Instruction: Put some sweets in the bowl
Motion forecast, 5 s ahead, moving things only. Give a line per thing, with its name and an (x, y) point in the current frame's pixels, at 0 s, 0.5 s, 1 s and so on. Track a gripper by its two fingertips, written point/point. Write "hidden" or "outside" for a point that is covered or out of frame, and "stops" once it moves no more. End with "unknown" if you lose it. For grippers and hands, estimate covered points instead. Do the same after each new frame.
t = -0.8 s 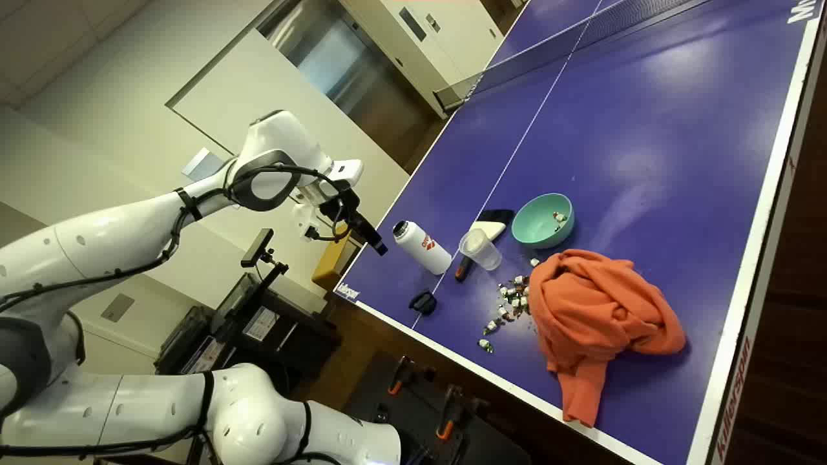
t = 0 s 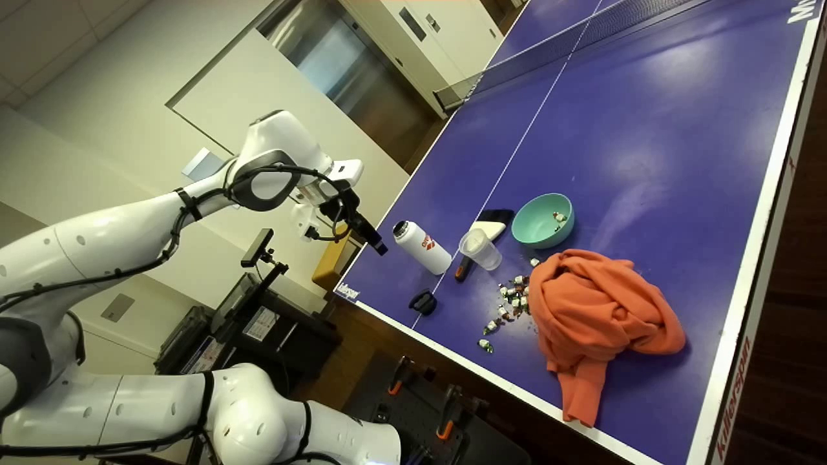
gripper: (385, 251)/(370, 239) (421, 250)/(407, 236) (459, 282)/(446, 265) (458, 279)/(445, 262) (465, 286)/(452, 268) (478, 293)/(464, 275) (493, 298)/(481, 278) (503, 297)/(492, 278) (508, 299)/(498, 281) (510, 294)/(507, 287) (510, 290)/(509, 289)

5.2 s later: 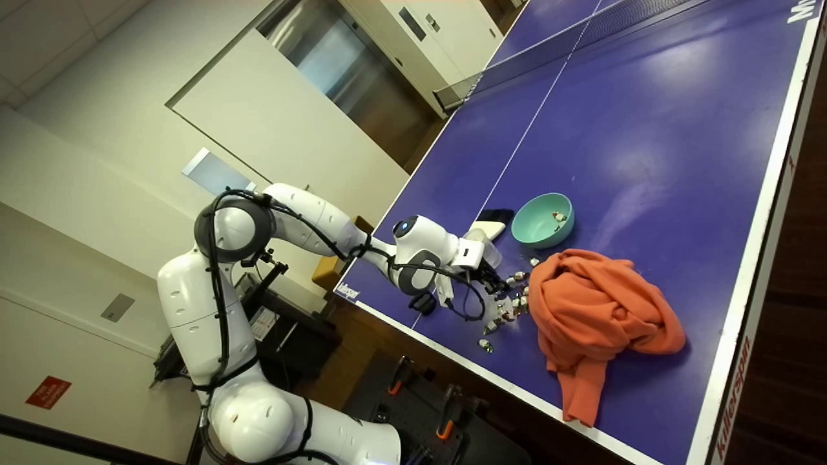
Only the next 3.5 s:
white wrapped sweet: (510, 282) (493, 254) (477, 225) (475, 205) (483, 192) (521, 188) (545, 202) (553, 217)
white wrapped sweet: (504, 288) (487, 260) (472, 232) (471, 214) (479, 201) (517, 197) (543, 211) (553, 225)
gripper: (507, 288)/(507, 287) (490, 261)/(490, 261) (474, 224)/(473, 223) (470, 221)/(470, 220) (483, 200)/(483, 200) (523, 192)/(523, 192) (543, 194)/(543, 193) (549, 195)/(542, 184)

